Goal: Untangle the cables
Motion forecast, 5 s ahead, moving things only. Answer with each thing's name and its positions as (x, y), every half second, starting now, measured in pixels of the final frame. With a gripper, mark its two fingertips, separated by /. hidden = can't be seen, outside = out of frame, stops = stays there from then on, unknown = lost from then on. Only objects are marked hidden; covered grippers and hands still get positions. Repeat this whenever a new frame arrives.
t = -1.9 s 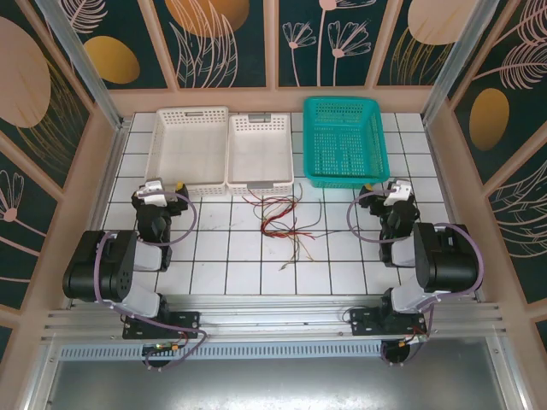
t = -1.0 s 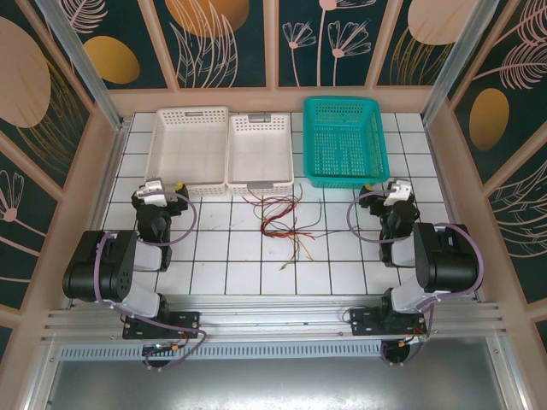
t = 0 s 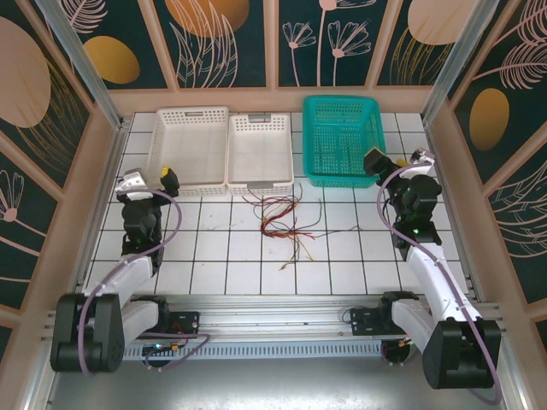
robot's left gripper: (133, 177)/(164, 168) (141, 169)/(165, 153) (177, 198)/(198, 185) (190, 226)/(210, 214) (192, 229)/(211, 217) (193, 230)/(212, 218) (195, 237)/(214, 225) (200, 238)/(219, 227) (201, 240)/(220, 230) (205, 239)/(224, 229) (225, 243)/(245, 238)
robot's right gripper: (374, 149)/(397, 160) (335, 164)/(360, 169) (297, 219)/(322, 217) (273, 222)/(295, 220) (266, 211)/(284, 212) (262, 209)/(276, 210) (264, 211)/(273, 212) (263, 211)/(273, 212) (269, 209)/(274, 210) (273, 207)/(275, 207) (272, 199)/(273, 199)

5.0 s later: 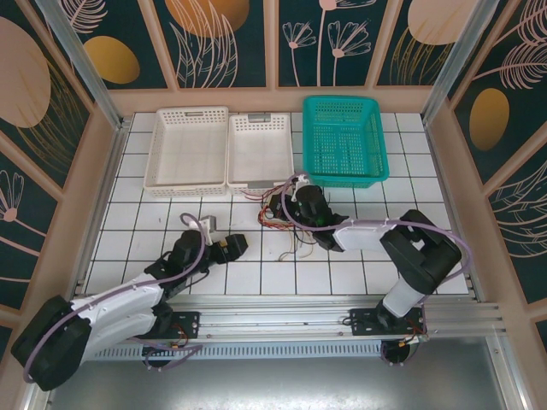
red cable: (274, 210) (273, 209) (272, 208) (271, 211) (269, 213) (270, 215) (276, 216) (280, 216) (281, 215) (284, 216) (285, 212)
robot's left gripper: (226, 244)/(245, 239) (250, 234)/(268, 233) (259, 227)/(272, 225) (262, 223)/(271, 222) (267, 225)/(267, 225) (269, 237)/(269, 237) (280, 241)/(280, 242) (275, 238)/(276, 239) (281, 229)/(282, 230) (286, 231)/(287, 231) (290, 233)/(291, 233)
robot's right gripper: (272, 199)/(273, 199) (269, 199)/(270, 199) (268, 197)/(269, 197) (266, 198)/(266, 198) (269, 198)/(269, 199) (274, 205)/(275, 205) (280, 204)/(282, 204) (290, 214)/(303, 213) (286, 229)/(299, 229) (276, 210)/(288, 214) (279, 198)/(279, 198)

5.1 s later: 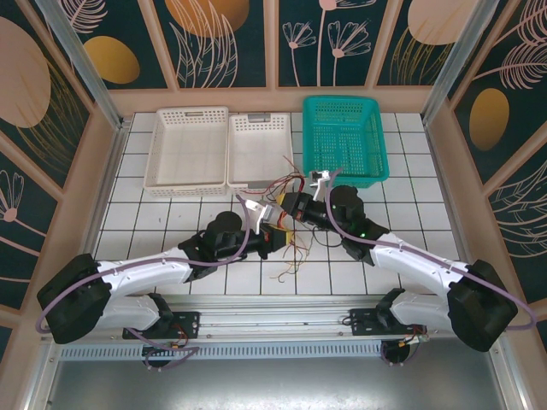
bundle of tangled cables: (290, 215) (294, 204) (294, 200) (292, 202) (291, 205) (296, 212) (292, 222) (286, 226) (280, 229) stops
red cable: (285, 211) (290, 199) (291, 196) (288, 198) (287, 201) (293, 209) (291, 219) (284, 223) (276, 225) (279, 228) (278, 229)
robot's left gripper: (290, 233)/(291, 233) (274, 240)/(285, 249) (289, 233)/(301, 243) (289, 222)/(303, 229) (298, 224)/(301, 225) (291, 241)/(291, 241) (281, 255)/(281, 255) (274, 251)/(274, 251) (273, 249)/(273, 249) (279, 253)/(279, 253) (281, 256)/(281, 256)
robot's right gripper: (279, 198)/(279, 198) (286, 180)/(287, 180) (278, 184)/(279, 184) (275, 187)/(275, 187) (277, 185)/(277, 186) (297, 188)/(297, 188) (294, 205)/(295, 206) (291, 202)/(298, 204) (286, 217)/(293, 219) (278, 225)/(283, 225) (280, 222)/(285, 223)

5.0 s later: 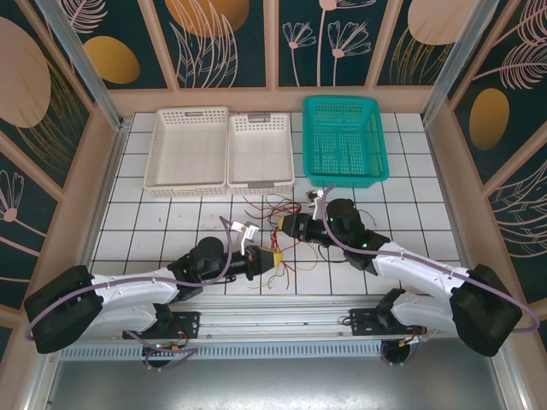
bundle of tangled cables: (281, 232) (278, 232) (277, 232) (278, 233) (279, 233) (281, 230) (287, 227) (285, 231) (278, 234) (272, 230) (270, 229)
robot's left gripper: (281, 256)/(281, 256) (272, 249)/(273, 250) (273, 253)/(273, 253) (274, 254)/(275, 254) (274, 254)/(275, 254) (278, 253)/(279, 253) (274, 251)/(277, 257) (266, 244)/(276, 255) (271, 243)/(280, 250) (275, 246)/(276, 246) (269, 247)/(269, 247)
robot's right gripper: (280, 222)/(285, 223) (282, 219)/(288, 221) (282, 215)/(288, 218) (284, 209)/(288, 212) (288, 205)/(290, 207) (290, 208)/(290, 208) (292, 206)/(292, 206) (288, 212)/(288, 212) (279, 220)/(279, 220) (277, 219)/(277, 219) (273, 225)/(279, 221)

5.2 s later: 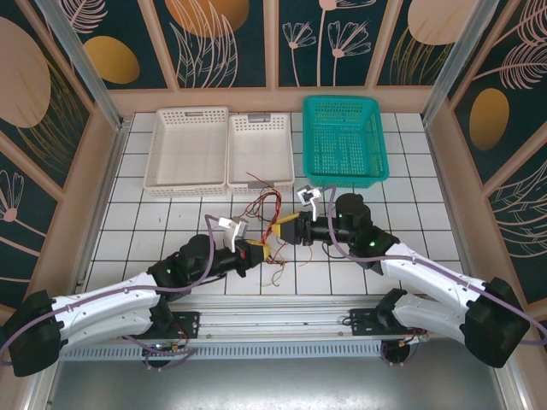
bundle of tangled cables: (268, 229) (269, 229) (271, 230) (271, 231) (272, 231) (267, 232) (259, 232) (262, 233) (261, 230) (259, 225) (259, 223)
red cable: (269, 227) (270, 228) (270, 228) (271, 230) (272, 231) (267, 230) (258, 228) (262, 229) (262, 227) (264, 221) (279, 209)
robot's left gripper: (268, 246)/(269, 247) (268, 244)/(268, 245) (267, 244)/(269, 246) (263, 240)/(273, 247) (268, 242)/(270, 243) (263, 240)/(263, 240) (251, 239)/(251, 239) (256, 239)/(256, 239) (257, 234)/(258, 234) (256, 232)/(257, 233) (252, 235)/(253, 235)
robot's right gripper: (273, 227)/(277, 224) (267, 236)/(269, 234) (269, 233)/(269, 233) (272, 235)/(272, 235) (271, 240)/(271, 240) (275, 240)/(275, 240) (300, 218)/(300, 218) (278, 244)/(284, 238) (265, 259)/(271, 252) (268, 253)/(268, 253) (280, 245)/(280, 245)

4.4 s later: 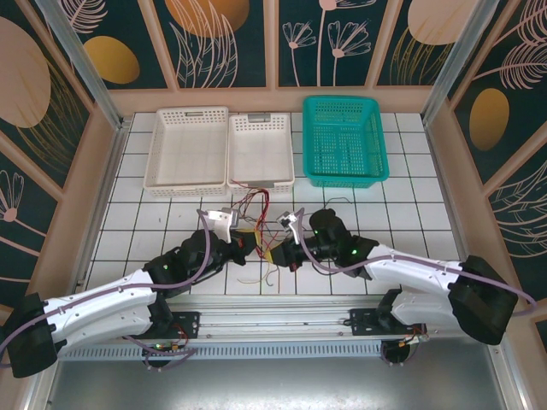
bundle of tangled cables: (259, 225) (259, 223) (260, 221) (258, 219) (247, 223) (253, 222) (262, 220) (270, 218) stops
red cable: (262, 223) (276, 211) (291, 199) (310, 182) (345, 144) (349, 144) (346, 153) (343, 159) (343, 155) stops
robot's left gripper: (257, 232)/(258, 233) (255, 234)/(256, 234) (250, 235)/(250, 235) (242, 234)/(243, 234) (229, 234)/(230, 234) (241, 230)/(242, 231) (251, 227)/(251, 227) (258, 226)/(259, 226) (263, 224)/(263, 224) stops
robot's right gripper: (266, 254)/(266, 254) (275, 249)/(275, 249) (294, 230)/(294, 230) (339, 174)/(339, 174) (370, 143)/(370, 143) (349, 133)/(349, 133) (352, 143)/(352, 143) (346, 138)/(359, 145) (321, 157)/(337, 161) (304, 200)/(317, 199) (285, 223)/(296, 218)

